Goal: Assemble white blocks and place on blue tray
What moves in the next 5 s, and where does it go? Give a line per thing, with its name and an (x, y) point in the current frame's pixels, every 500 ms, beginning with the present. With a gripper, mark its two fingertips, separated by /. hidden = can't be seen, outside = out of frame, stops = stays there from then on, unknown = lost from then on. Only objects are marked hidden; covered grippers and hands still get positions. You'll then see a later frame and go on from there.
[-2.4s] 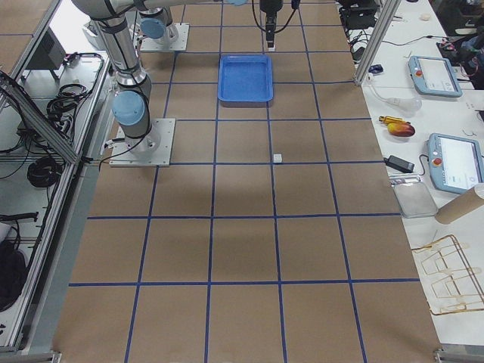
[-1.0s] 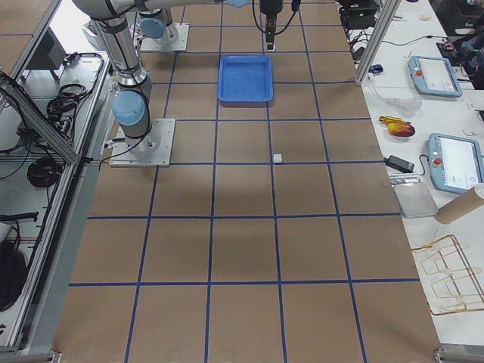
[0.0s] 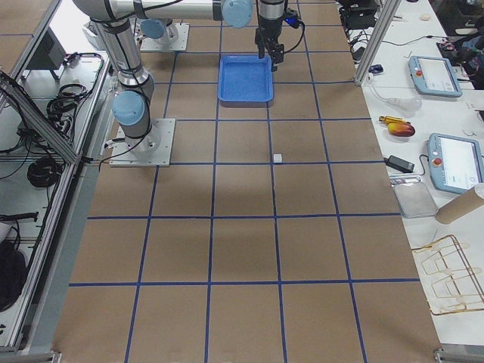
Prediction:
white block: hidden hidden hidden (271, 48) (271, 48) (271, 48) (268, 51) (264, 55) (262, 57) hidden hidden
left gripper: (262, 57)/(275, 70) (255, 93)/(271, 106) (253, 124)/(272, 135) (257, 142)/(280, 151) (261, 149)/(284, 155) (264, 155)/(288, 159) (268, 157)/(287, 160) (271, 157)/(284, 159) (272, 150)/(281, 152) (271, 136)/(280, 138) (270, 122)/(279, 124)
right gripper: outside outside (277, 35)/(277, 26) (276, 47)/(277, 39) (274, 48)/(275, 41) (272, 50)/(273, 44) (268, 53)/(269, 48) (264, 57)/(264, 52) (259, 61)/(259, 57) (254, 66)/(254, 61) (249, 70)/(249, 66)

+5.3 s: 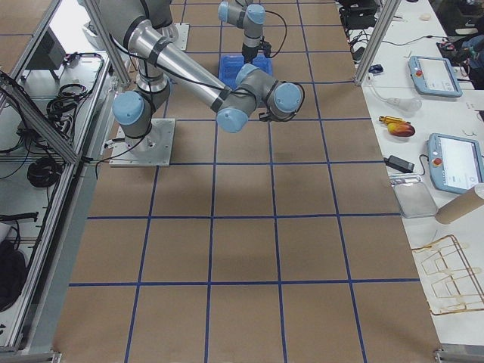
left gripper: (269, 114)/(278, 116) (269, 91)/(278, 93) (264, 80)/(273, 82) (258, 81)/(267, 82) (253, 85)/(261, 86) (250, 87)/(259, 88) (250, 87)/(259, 88) (248, 86)/(257, 86) (247, 85)/(255, 85) (245, 85)/(254, 85) (246, 81)/(259, 82)

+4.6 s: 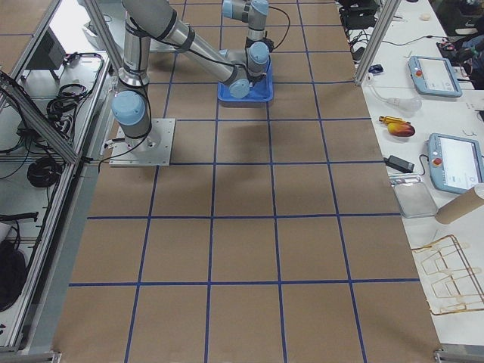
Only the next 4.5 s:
left gripper: (245, 85)/(253, 85) (246, 80)/(260, 81) (246, 75)/(267, 76) (247, 70)/(271, 72) (249, 66)/(272, 68) (244, 54)/(263, 62) (239, 41)/(252, 56) (250, 42)/(256, 59) (259, 42)/(263, 59) (265, 41)/(268, 58)

